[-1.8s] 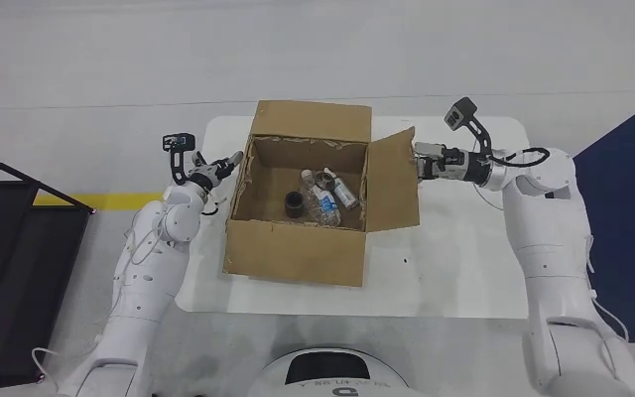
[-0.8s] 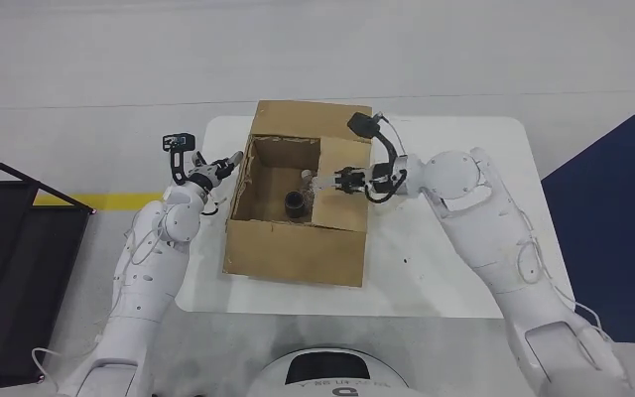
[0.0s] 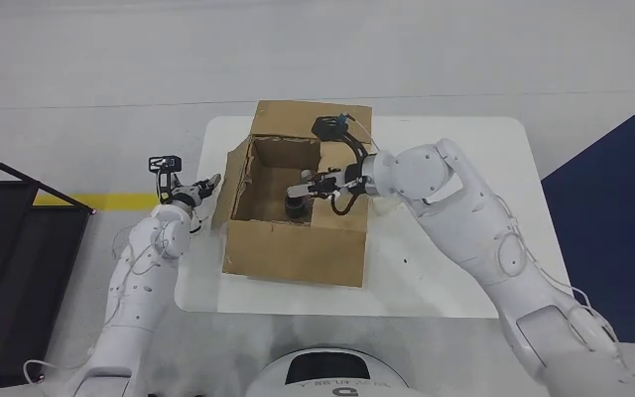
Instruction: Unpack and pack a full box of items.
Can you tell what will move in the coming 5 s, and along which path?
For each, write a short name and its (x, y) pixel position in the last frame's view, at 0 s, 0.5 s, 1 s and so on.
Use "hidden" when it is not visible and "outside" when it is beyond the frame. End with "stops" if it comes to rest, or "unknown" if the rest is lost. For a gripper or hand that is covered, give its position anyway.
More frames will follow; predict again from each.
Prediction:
robot's left gripper: (197, 179) (195, 180) (191, 178) (193, 206) (208, 231) (189, 199) (217, 170) (234, 174) (240, 170) (228, 136) (220, 137)
robot's right gripper: (312, 185) (303, 186) (303, 186) (307, 188) (308, 191) (308, 191) (308, 191) (308, 191) (308, 191) (326, 157) (380, 110)

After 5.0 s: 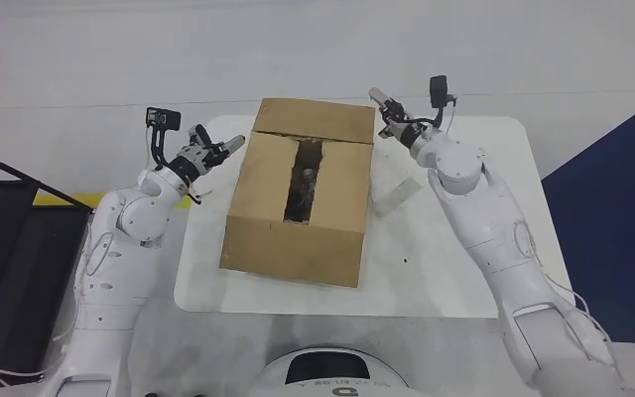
robot's left gripper: (220, 137) (220, 137) (217, 148) (221, 177) (213, 218) (199, 216) (215, 220) (212, 194) (226, 171) (234, 165) (239, 161)
robot's right gripper: (380, 110) (366, 106) (363, 130) (338, 150) (325, 151) stops

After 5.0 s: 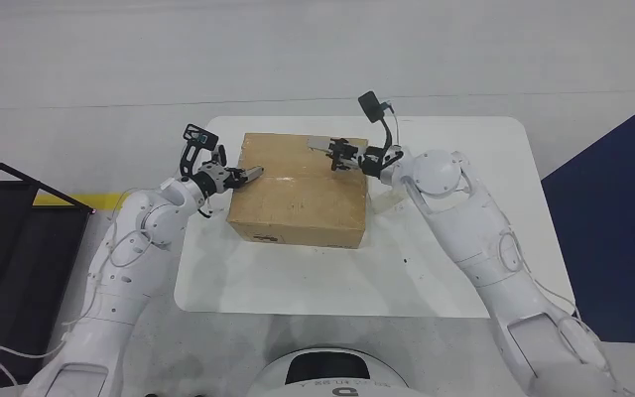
clear packing tape strip: (394, 195) (394, 195) (394, 195) (394, 195) (394, 195) (392, 193) (383, 187) (374, 173) (372, 155) (369, 152) (371, 163)
robot's right gripper: (323, 149) (359, 153) (371, 165) (417, 177) (399, 199) (382, 204) (371, 192) (372, 172) (388, 159) (367, 169) (334, 168)

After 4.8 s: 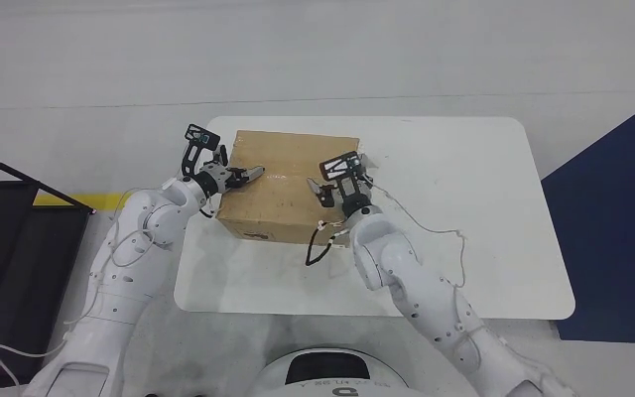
brown cardboard box: (291, 189) (291, 189) (291, 189) (291, 189) (291, 189) (289, 189) (288, 190) (288, 190) (288, 190) (291, 190) (306, 190)
clear packing tape strip: (364, 163) (382, 170) (389, 180) (385, 183) (378, 184) (366, 181) (356, 180) (348, 181) (346, 181) (348, 181) (359, 182)
robot's left gripper: (240, 161) (240, 161) (240, 161) (240, 161) (240, 161) (240, 161) (240, 161) (240, 161) (190, 155) (216, 168) (234, 164)
robot's right gripper: (335, 172) (383, 163) (411, 202) (373, 198) (388, 183) (373, 175) (378, 168) (363, 172) (366, 175) (361, 177) (369, 174)

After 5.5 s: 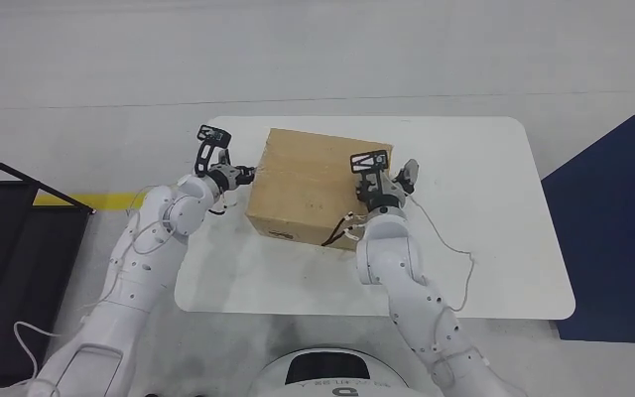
clear packing tape strip: (371, 183) (364, 182) (353, 182) stops
robot's left gripper: (245, 162) (250, 162) (243, 160) (240, 157) (228, 152) (230, 142) (230, 142) (230, 142) (230, 142) (229, 127) (268, 127)
robot's right gripper: (382, 172) (346, 157) (312, 155) (302, 155) (313, 156) (371, 170) (367, 183) (388, 182) (385, 179) stops

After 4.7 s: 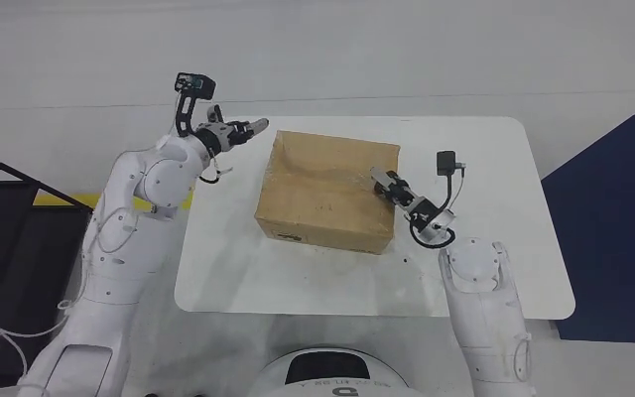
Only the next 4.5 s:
robot's left gripper: (240, 120) (280, 131) (279, 136) (265, 138) (278, 141) (273, 143) (279, 130) (267, 138) (249, 142) (239, 151)

